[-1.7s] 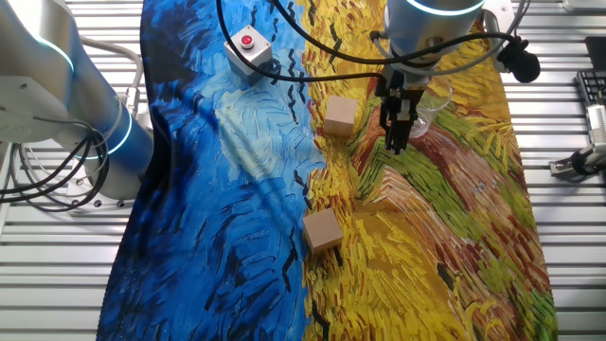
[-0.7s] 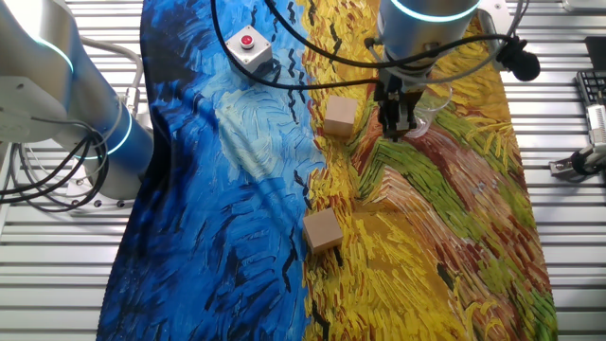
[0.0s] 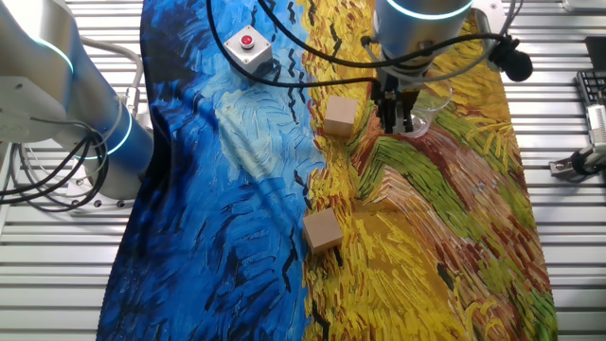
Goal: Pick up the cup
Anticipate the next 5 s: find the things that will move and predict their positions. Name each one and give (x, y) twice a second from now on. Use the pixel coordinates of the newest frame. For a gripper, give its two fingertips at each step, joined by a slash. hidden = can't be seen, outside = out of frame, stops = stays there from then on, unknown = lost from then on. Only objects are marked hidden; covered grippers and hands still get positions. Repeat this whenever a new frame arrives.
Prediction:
gripper: (385, 126)/(385, 126) (387, 124)/(387, 124) (386, 122)/(387, 125) (386, 113)/(388, 132) (391, 100)/(395, 137) (402, 80)/(408, 129) (410, 72)/(416, 120) (413, 68)/(420, 114) (418, 64)/(428, 111) (419, 61)/(431, 106) (423, 60)/(436, 105)

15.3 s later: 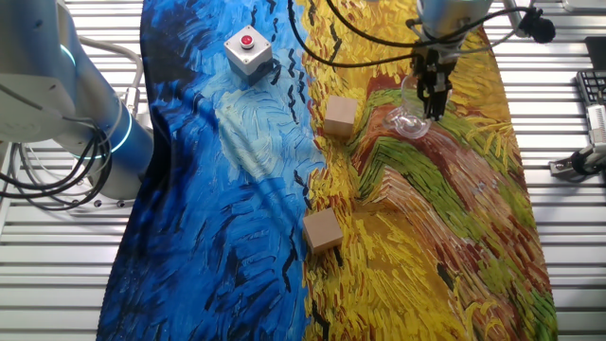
clear plastic cup: (419, 104) (419, 104) (420, 104) (420, 103) (420, 102) (421, 100) (422, 98) (422, 95) (423, 91) (423, 88) (424, 84)
gripper: (416, 79)/(426, 118) (417, 78)/(426, 117) (417, 79)/(426, 118) (417, 78)/(427, 117) (417, 77)/(428, 115) (418, 74)/(428, 113) (418, 71)/(429, 110) (418, 68)/(429, 107) (418, 64)/(429, 104) (419, 61)/(430, 101) (419, 57)/(430, 97)

